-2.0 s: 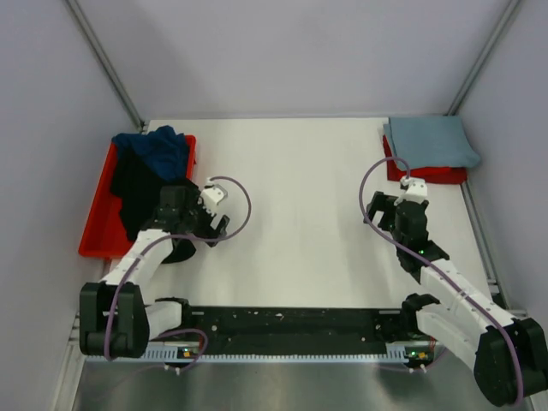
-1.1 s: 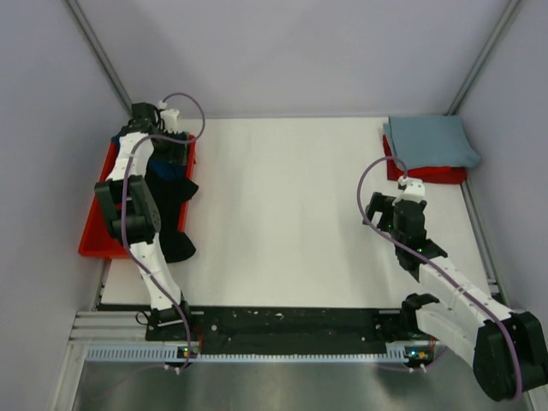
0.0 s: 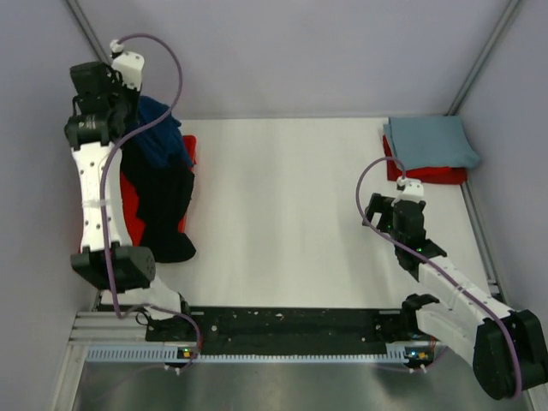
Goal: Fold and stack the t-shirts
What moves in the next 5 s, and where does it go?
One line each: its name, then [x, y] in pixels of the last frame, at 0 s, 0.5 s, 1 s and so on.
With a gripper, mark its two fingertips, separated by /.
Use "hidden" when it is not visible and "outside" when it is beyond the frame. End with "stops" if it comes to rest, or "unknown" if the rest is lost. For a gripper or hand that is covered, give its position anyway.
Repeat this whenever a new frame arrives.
dark blue t-shirt: [154, 135] [154, 178] [260, 209] [276, 215] [283, 218] [283, 218] [292, 217] [317, 214] stops
robot's left gripper: [131, 105]/[131, 105] [116, 72]/[116, 72] [278, 174]/[283, 186] [219, 145]/[236, 158] [138, 173]/[163, 179] [135, 178]/[161, 182] [143, 178]/[167, 183] [226, 180]/[241, 196] [264, 174]/[274, 186] [256, 200]/[262, 206] [259, 192]/[259, 192]
robot's right gripper: [368, 208]/[397, 213] [364, 209]/[393, 212] [356, 200]/[384, 201] [321, 223]/[344, 214] [230, 248]/[241, 223] [228, 236]/[229, 232] [251, 178]/[252, 178] [396, 162]/[397, 162] [396, 179]/[397, 179] [395, 181]/[396, 181] [399, 179]/[400, 179]

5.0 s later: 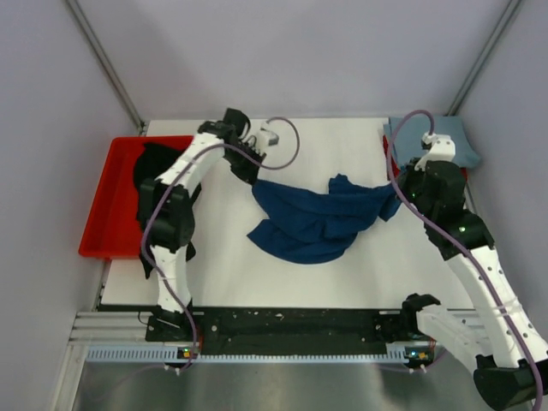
dark blue t-shirt: [319, 218] [342, 189] [341, 231] [320, 224] [325, 203] [325, 202] [324, 201] [330, 198] [350, 199] [344, 218] [343, 219]
robot's left gripper: [256, 184]/[256, 184] [191, 145]/[191, 145] [156, 173]/[156, 173] [216, 154]/[220, 157] [225, 162]/[235, 172] [251, 245]/[256, 258] [253, 253]/[254, 256] [224, 209]/[224, 209] [189, 172]/[189, 172] [245, 251]/[244, 269] [279, 257]/[279, 271]
robot's right gripper: [401, 176]/[402, 176] [467, 142]/[468, 141] [510, 139]/[511, 138] [337, 103]/[347, 101] [362, 164]/[392, 164] [391, 237]/[413, 251] [394, 246]/[400, 253] [391, 213]/[392, 213] [430, 154]/[431, 154] [406, 174]/[407, 174] [406, 179]/[407, 179]

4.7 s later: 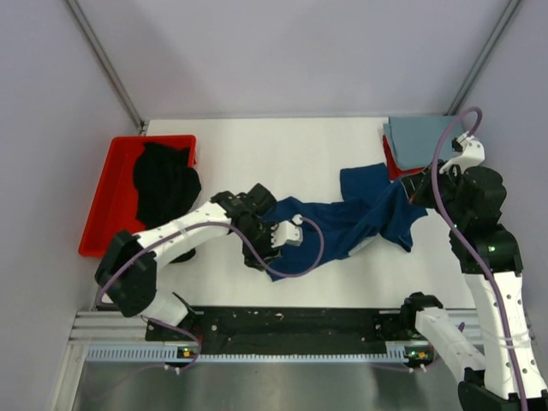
dark blue t-shirt: [342, 219] [344, 219] [345, 218] [341, 201] [322, 205] [297, 189] [299, 99] [306, 170] [308, 205] [308, 199] [308, 194]
robot's left gripper: [264, 256]/[264, 270] [275, 255]/[276, 267] [274, 255]/[274, 255] [236, 180]/[236, 180] [143, 142]/[143, 142] [168, 111]/[168, 111] [151, 66]/[151, 66] [199, 199]/[199, 199] [207, 238]/[207, 238] [210, 212]/[210, 212] [209, 201]/[209, 201]
robot's right gripper: [405, 177]/[405, 177] [408, 179]/[409, 179] [409, 181]/[409, 181] [430, 166]/[431, 166] [454, 164]/[455, 164] [396, 100]/[396, 100] [403, 50]/[404, 50] [375, 221]/[375, 221] [375, 238]/[375, 238] [373, 205]/[373, 205] [369, 199]/[375, 201]

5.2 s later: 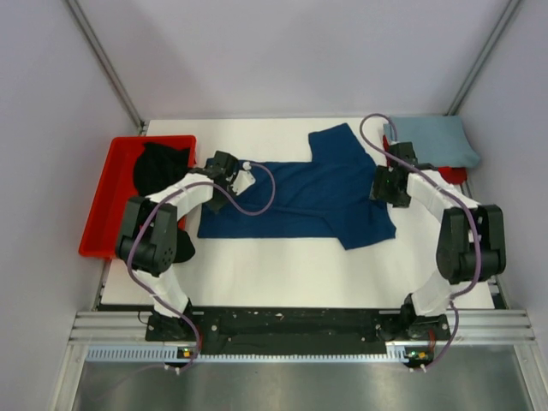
robot's right gripper: [375, 201]/[394, 205] [385, 231]/[395, 234] [394, 233]/[394, 233] [392, 213]/[393, 213] [376, 165]/[376, 165] [355, 154]/[358, 156] [361, 180]/[373, 183] [354, 195]/[362, 197] [352, 195]/[358, 197] [351, 192]/[352, 192] [321, 173]/[321, 173]

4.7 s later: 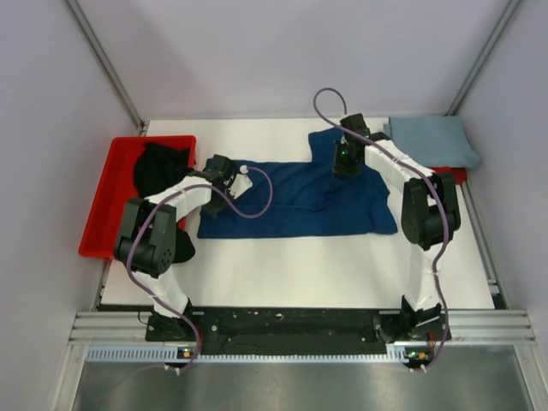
dark blue t-shirt: [304, 190] [303, 189] [301, 189] [301, 189] [301, 189] [303, 189] [302, 211] [307, 231] [312, 239] stops
robot's left gripper: [209, 210]/[209, 210] [209, 213]/[209, 213] [207, 214]/[207, 214] [201, 200]/[211, 211] [205, 230]/[211, 244] [204, 233]/[204, 233] [198, 245]/[198, 245] [195, 272]/[197, 275] [206, 197]/[213, 207] [208, 193]/[215, 198] [209, 198]/[217, 203]
robot's right gripper: [334, 176]/[335, 176] [317, 171]/[317, 171] [294, 172]/[309, 171] [382, 199]/[397, 204] [385, 225]/[396, 231] [395, 228]/[396, 228] [404, 235]/[404, 236] [409, 263]/[410, 265] [417, 185]/[435, 206] [348, 150]/[364, 151] [339, 161]/[349, 159]

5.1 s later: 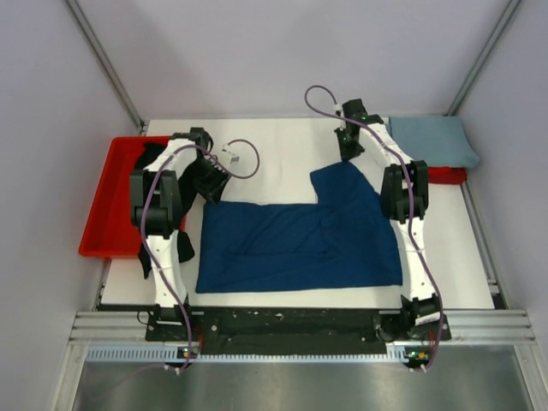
dark blue t-shirt: [312, 239] [312, 241] [307, 250] [304, 258] [304, 258] [304, 259] [304, 259] [304, 259] [304, 259] [304, 259] [307, 249]
robot's left gripper: [210, 201]/[218, 206] [215, 205]/[215, 205] [208, 215]/[208, 215] [201, 239]/[201, 239] [198, 233]/[198, 233] [197, 227]/[202, 234] [206, 234]/[208, 237] [202, 241]/[204, 244] [202, 237]/[205, 240] [203, 231]/[206, 235] [199, 249]/[200, 250]
robot's right gripper: [341, 161]/[344, 161] [346, 174]/[346, 174] [378, 209]/[379, 209] [387, 247]/[388, 248] [390, 263]/[391, 263] [367, 245]/[373, 246] [348, 237]/[348, 237] [330, 272]/[330, 272] [339, 247]/[341, 247] [385, 225]/[392, 227] [380, 194]/[384, 195]

